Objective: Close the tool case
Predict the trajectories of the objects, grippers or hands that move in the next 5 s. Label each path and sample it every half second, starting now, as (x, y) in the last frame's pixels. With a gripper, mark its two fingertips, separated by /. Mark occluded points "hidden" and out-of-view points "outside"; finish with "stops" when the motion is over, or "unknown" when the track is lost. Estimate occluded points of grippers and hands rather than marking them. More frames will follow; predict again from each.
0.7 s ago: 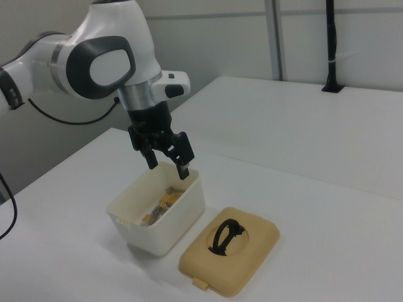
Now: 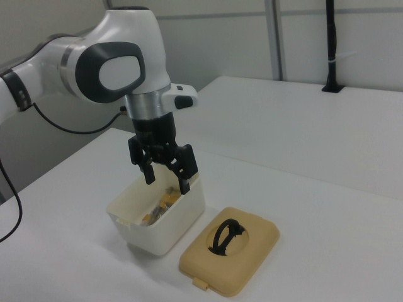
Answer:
tan lid with black handle: (229, 250) (229, 250) (229, 250) (229, 250) (229, 250) (233, 251) (228, 237) (221, 219) (207, 205) (183, 197) (158, 190)
gripper: (186, 192)/(154, 183) (195, 191)/(160, 184) (202, 189)/(171, 179) (220, 223)/(192, 213) (234, 236)/(213, 229) (228, 234)/(223, 232) (236, 219)/(233, 218) (229, 200)/(226, 199) (194, 183)/(191, 182) (153, 170)/(150, 169) (150, 171)/(147, 170)

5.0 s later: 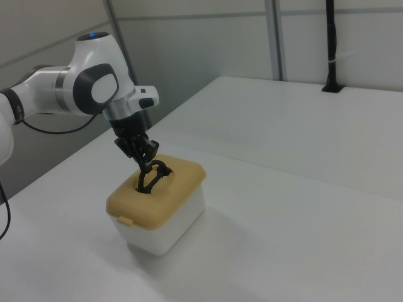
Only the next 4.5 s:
tan lid with black handle: (156, 189) (152, 195) (149, 200) (148, 203) stops
gripper: (149, 171)/(147, 170) (145, 176)/(142, 175) (148, 175)/(141, 174) (155, 173)/(136, 168) (156, 171)/(134, 165) (166, 155)/(144, 148) (163, 159)/(140, 152) (164, 157)/(140, 148) (175, 162)/(150, 150) (197, 171)/(173, 156)

